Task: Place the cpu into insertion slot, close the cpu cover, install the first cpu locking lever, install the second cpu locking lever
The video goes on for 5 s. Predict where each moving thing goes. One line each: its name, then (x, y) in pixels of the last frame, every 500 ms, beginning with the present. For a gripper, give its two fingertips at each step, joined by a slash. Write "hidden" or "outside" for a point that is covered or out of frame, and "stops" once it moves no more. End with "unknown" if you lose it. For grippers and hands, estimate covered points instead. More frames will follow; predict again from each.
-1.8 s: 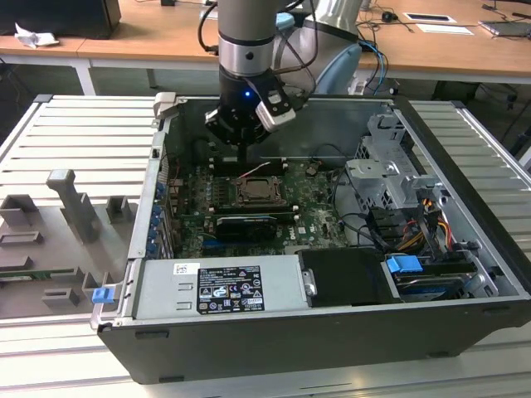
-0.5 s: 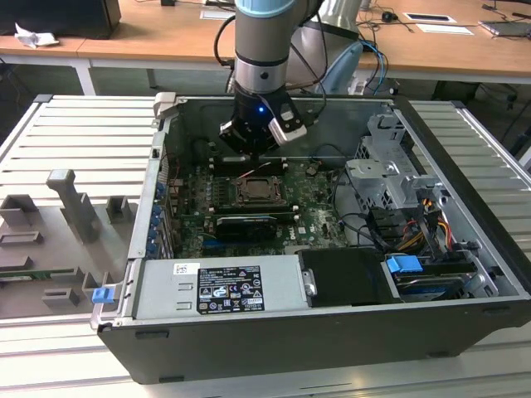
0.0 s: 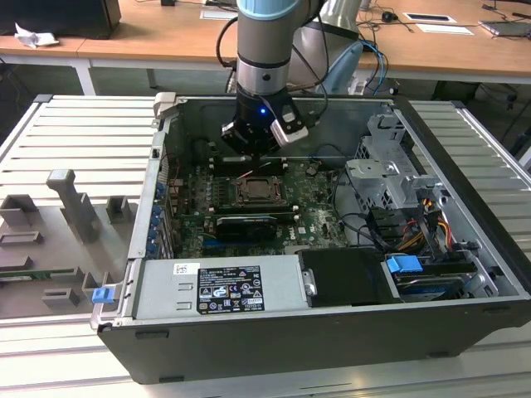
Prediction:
gripper: (256, 171)/(255, 171) (258, 171)/(258, 171) (259, 172)/(259, 172) (264, 174)/(264, 174) stops

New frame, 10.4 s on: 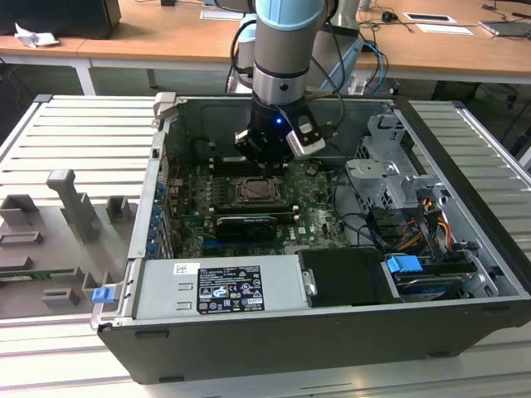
gripper: (268, 179)/(268, 179) (268, 181)/(268, 181) (269, 183)/(268, 183) (269, 178)/(269, 178) (270, 182)/(269, 182) (270, 186)/(270, 186) (271, 189)/(271, 189) (271, 193)/(271, 193) stops

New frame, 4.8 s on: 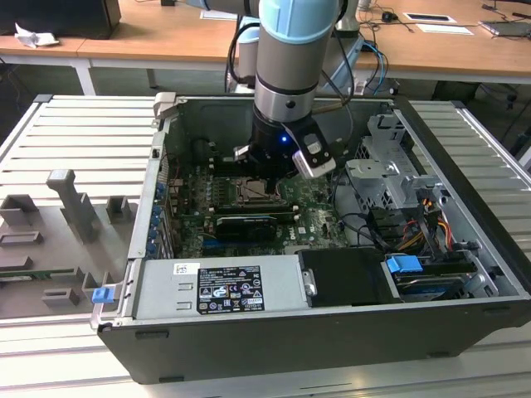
metal cpu locking lever: (261, 195) (260, 196) (260, 197) (259, 198) (258, 200) (257, 202) stops
gripper: (270, 194)/(270, 194) (270, 196)/(270, 196) (262, 196)/(262, 196) (262, 196)/(262, 196) (255, 199)/(255, 199) (250, 202)/(249, 202) (248, 202)/(248, 202) (248, 202)/(248, 202) (246, 203)/(245, 203) (244, 204)/(243, 205) (240, 206)/(240, 206)

